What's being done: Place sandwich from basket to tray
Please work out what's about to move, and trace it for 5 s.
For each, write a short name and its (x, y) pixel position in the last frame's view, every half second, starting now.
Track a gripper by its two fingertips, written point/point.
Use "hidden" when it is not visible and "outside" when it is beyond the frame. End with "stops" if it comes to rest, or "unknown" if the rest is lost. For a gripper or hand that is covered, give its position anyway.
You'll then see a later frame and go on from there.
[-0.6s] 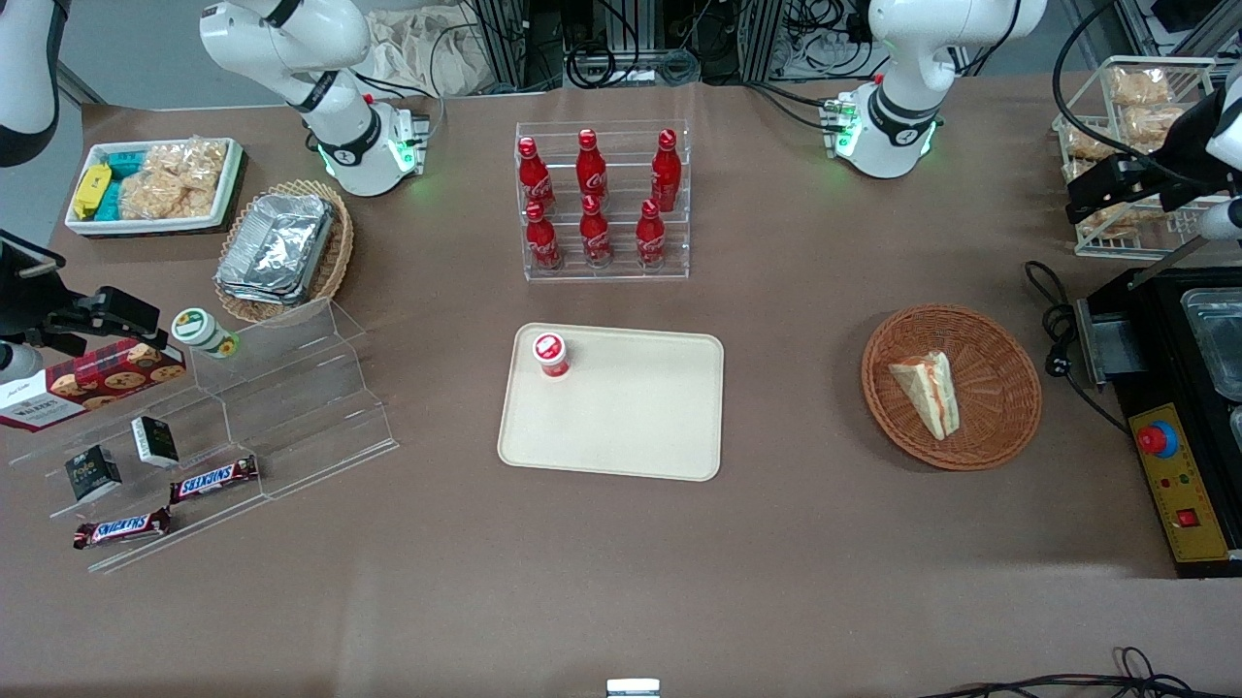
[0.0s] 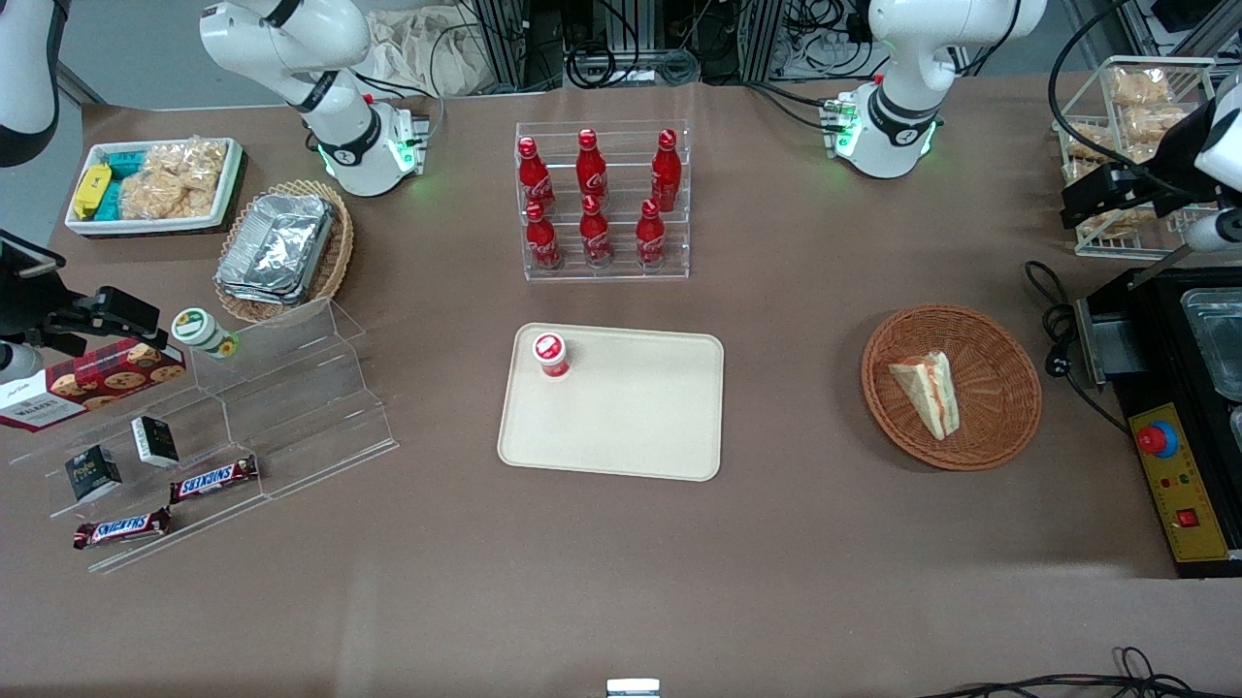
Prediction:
triangular wrapped sandwich: (928, 392) (928, 392) (928, 392) (928, 392) (928, 392) (928, 392) (928, 396) (947, 397) (970, 343) (871, 290) (761, 326)
gripper: (1068, 235)/(1150, 224) (1035, 288)/(1110, 276) (979, 357)/(1040, 335) (939, 387)/(990, 361) (914, 399)/(960, 375) (905, 406)/(948, 382) (911, 403)/(937, 389) (938, 398)/(955, 390) (957, 345)/(980, 336) (857, 277)/(882, 269) (733, 288)/(756, 282)

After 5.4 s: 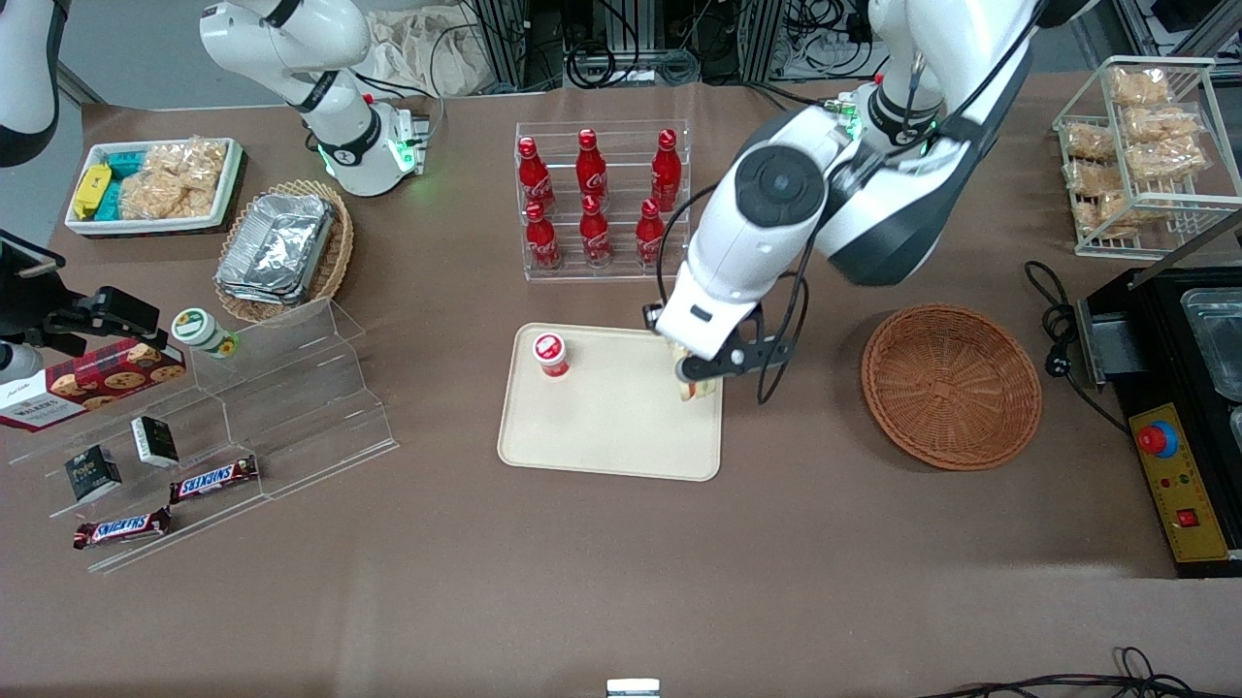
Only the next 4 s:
triangular wrapped sandwich: (693, 364) hidden hidden hidden (673, 415) stops
gripper: (675, 343)/(696, 338) (671, 401)/(690, 396) (672, 416)/(689, 411) (659, 415)/(686, 407) (654, 429)/(705, 405) (775, 424)/(827, 383) (857, 407)/(914, 369) (977, 379)/(1045, 353) (1039, 311)/(1113, 295)

